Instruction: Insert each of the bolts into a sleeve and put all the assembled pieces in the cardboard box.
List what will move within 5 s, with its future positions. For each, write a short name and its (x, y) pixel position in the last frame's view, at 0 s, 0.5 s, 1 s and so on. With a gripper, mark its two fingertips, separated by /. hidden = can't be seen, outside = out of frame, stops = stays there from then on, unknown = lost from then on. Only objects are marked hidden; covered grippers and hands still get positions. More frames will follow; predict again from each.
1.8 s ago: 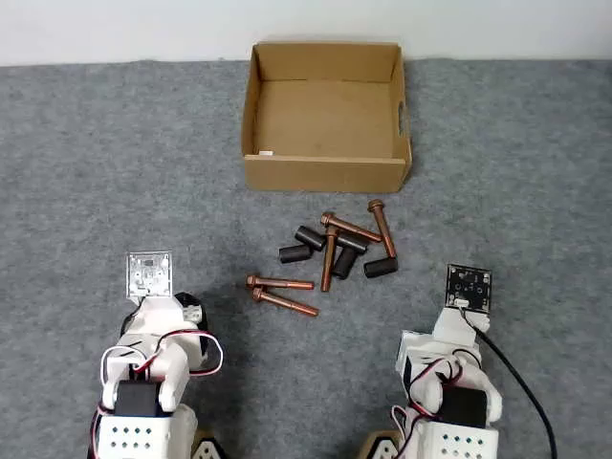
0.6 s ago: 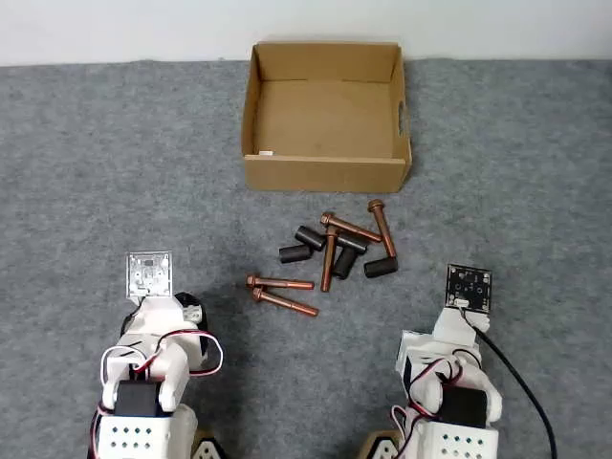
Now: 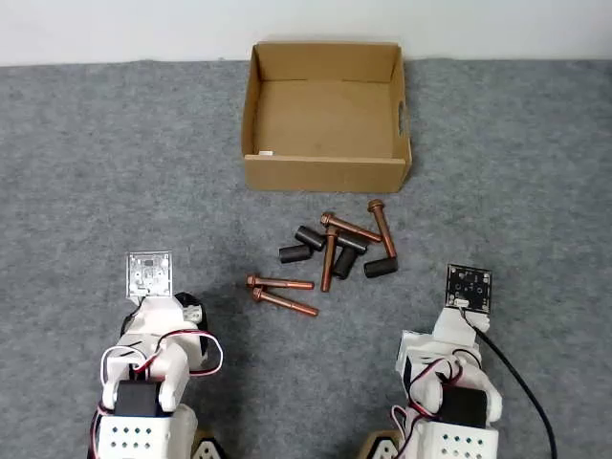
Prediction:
black sleeve: (381, 268) (381, 268) (381, 268) (381, 268) (381, 268) (381, 268) (381, 268) (381, 268) (383, 267) (395, 260) (398, 258)
right gripper: (427, 341)/(434, 343) (427, 341)/(434, 343) (424, 327)/(432, 328) (417, 305)/(431, 308) (380, 260)/(406, 267) (368, 255)/(399, 265) (365, 254)/(396, 268) (367, 258)/(397, 273) (375, 257)/(404, 273) (383, 251)/(406, 264) (387, 252)/(408, 264)

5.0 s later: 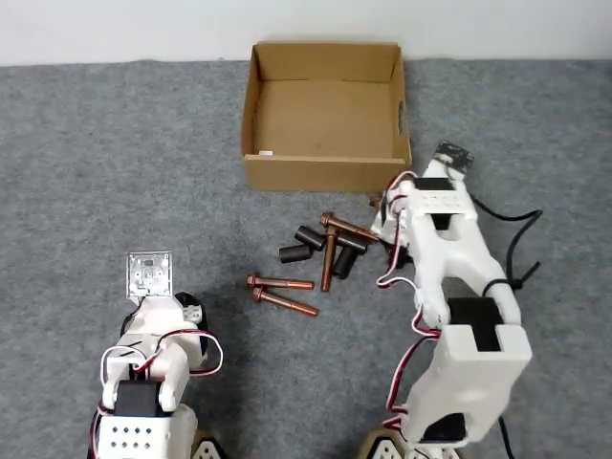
black sleeve: (398, 258) (423, 267) (437, 274) (437, 278) (444, 287) (449, 296) hidden hidden hidden hidden hidden
left gripper: (178, 301)/(185, 301) (178, 301)/(185, 301) (178, 301)/(185, 301) (178, 301)/(185, 301) (178, 301)/(185, 301) (181, 294)/(189, 294) (189, 277)/(198, 276) (210, 264)/(222, 263) (278, 244)/(301, 246) (317, 241)/(347, 245) (322, 243)/(344, 247)
right gripper: (387, 252)/(408, 264) (413, 261)/(434, 272) (427, 267)/(448, 278) (428, 271)/(448, 283) (435, 279)/(455, 291) (443, 294)/(463, 307) (449, 310)/(469, 323) (452, 324)/(472, 336) stops

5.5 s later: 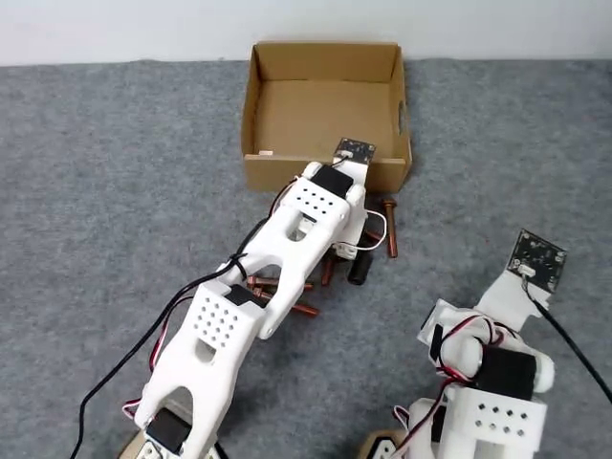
black sleeve: hidden hidden (463, 311) (429, 310) (382, 305) (329, 304) (312, 309) (312, 306) (314, 304) (323, 295) (373, 284)
copper bolt: (332, 253) (349, 237) (363, 229) (338, 234) (312, 239) (292, 248) (290, 258) (297, 264) (301, 281) (322, 286) (374, 276)
left gripper: (326, 246)/(340, 249) (343, 229)/(358, 232) (359, 220)/(374, 224) (330, 234)/(346, 239) (303, 241)/(321, 247) (283, 246)/(305, 253) (281, 256)/(303, 264) (287, 262)/(308, 269) (283, 275)/(308, 283) (270, 259)/(292, 275) (183, 250)/(195, 254)
right gripper: (450, 325)/(471, 338) (453, 322)/(473, 333) (450, 309)/(475, 317) (416, 308)/(442, 312) (369, 305)/(395, 302) (318, 305)/(342, 295) (301, 311)/(322, 294) (299, 310)/(318, 286) (301, 309)/(321, 284) (312, 299)/(336, 277) (360, 282)/(388, 272)

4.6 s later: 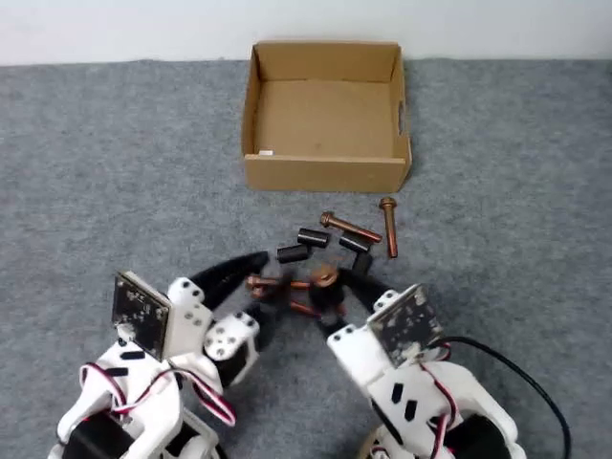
black sleeve: (325, 294) (384, 281) (384, 244) (364, 160) hidden hidden hidden hidden hidden hidden (356, 151)
copper bolt: (326, 287) (385, 273) (385, 237) (365, 155) (361, 149) (357, 143) hidden hidden hidden (356, 150) (356, 150)
left gripper: (267, 256)/(289, 273) (163, 249)/(171, 249) (174, 279)/(182, 279) (183, 292)/(190, 292) stops
right gripper: (314, 297)/(339, 275) (371, 278)/(400, 272) (370, 242)/(399, 238) (350, 157)/(379, 155) (348, 154)/(375, 153) (346, 151)/(371, 151) (344, 176)/(371, 175) (343, 208)/(373, 207) (343, 238)/(374, 237) (344, 261)/(373, 260) (348, 268)/(371, 269)

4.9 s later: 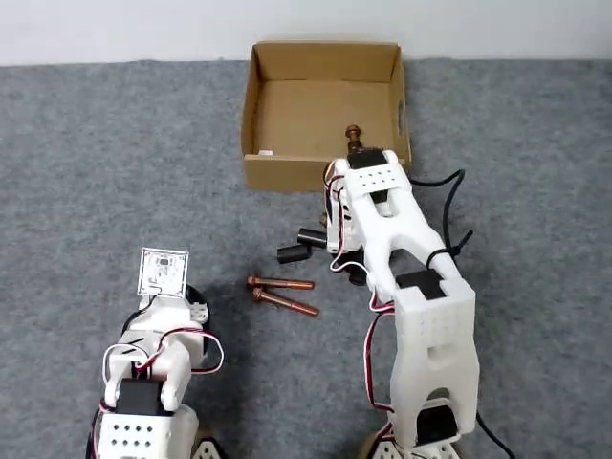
copper bolt: hidden hidden (390, 227) (390, 227) (390, 227) (390, 227) (390, 227) (390, 227) (390, 227) (384, 227) (378, 228)
black sleeve: (360, 269) (361, 259) hidden hidden hidden (453, 318) stops
left gripper: (183, 292)/(190, 292) (183, 292)/(190, 292) (183, 292)/(190, 292) (175, 262)/(183, 262) (237, 237)/(254, 239) (299, 212)/(326, 216) (341, 209)/(367, 213) (376, 212)/(406, 217) (370, 219)/(404, 224) (366, 219)/(403, 224) (361, 218)/(402, 224)
right gripper: (348, 270)/(371, 271) (349, 259)/(372, 261) (371, 228)/(395, 232) (428, 278)/(450, 290) (434, 295)/(457, 308) (440, 313)/(464, 326) stops

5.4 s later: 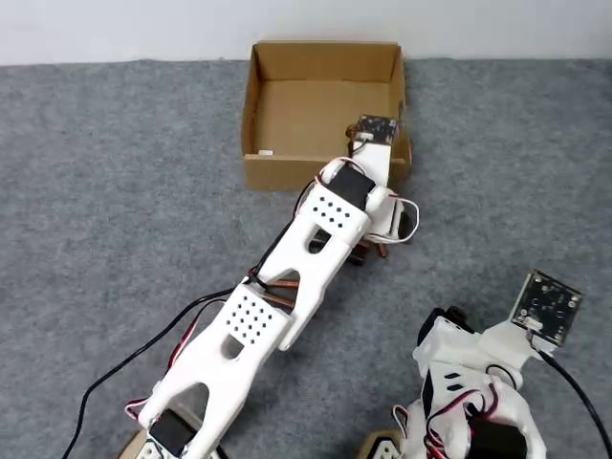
copper bolt: (373, 229) (373, 229) (369, 230) (351, 236) (344, 244) (345, 237) (363, 196) (395, 121) (382, 122) (294, 191) (246, 235)
copper bolt: (342, 232) (342, 232) (339, 234) (325, 239) (318, 243) stops
black sleeve: (453, 318) (453, 318) (453, 318) (453, 318) (453, 318) (453, 318) (452, 318) (441, 318) (418, 315) (388, 305) (339, 301)
black sleeve: (350, 253) (350, 253) (348, 256) (340, 270) (333, 279) stops
black sleeve: (313, 238) (312, 238) (311, 238) (307, 240) (301, 244) (301, 244) (301, 244) hidden (301, 244) stops
left gripper: (358, 218)/(402, 224) (345, 213)/(387, 216) (335, 211)/(373, 213) (338, 224)/(360, 225) (336, 230)/(352, 231) (338, 225)/(354, 226) (356, 188)/(372, 190) (384, 121)/(404, 127) (369, 124)/(391, 134) (282, 196)/(304, 207) (235, 240)/(258, 246)
right gripper: (440, 313)/(464, 326) (440, 313)/(464, 326) (440, 313)/(464, 326) (440, 313)/(464, 326) (440, 313)/(464, 326) (440, 313)/(464, 326) (438, 313)/(462, 326) (427, 314)/(453, 324) (404, 312)/(431, 318) (374, 304)/(402, 304) (326, 301)/(353, 295)

